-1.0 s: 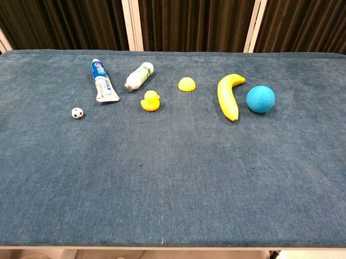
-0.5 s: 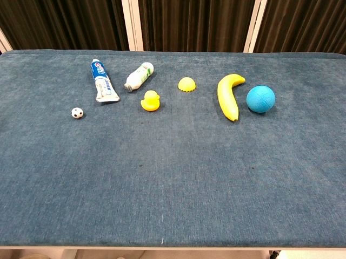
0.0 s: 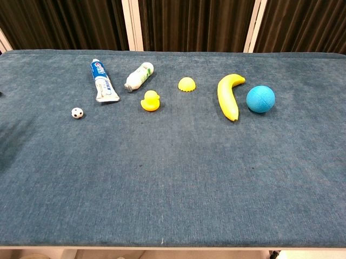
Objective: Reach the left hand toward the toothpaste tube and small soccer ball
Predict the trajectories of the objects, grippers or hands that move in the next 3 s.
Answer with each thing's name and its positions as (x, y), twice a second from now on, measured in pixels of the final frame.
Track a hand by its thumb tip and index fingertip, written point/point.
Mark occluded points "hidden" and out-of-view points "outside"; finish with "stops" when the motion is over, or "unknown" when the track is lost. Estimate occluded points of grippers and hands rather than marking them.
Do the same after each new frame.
small black-and-white soccer ball: (77, 113) (77, 113) (77, 113) (77, 113) (77, 111) (73, 103) (64, 70)
left robot hand: outside (36, 131)/(51, 110) (62, 125)/(75, 108) (77, 121)/(85, 110) (78, 115)/(84, 106) (73, 106)/(78, 99) (61, 74)/(70, 66)

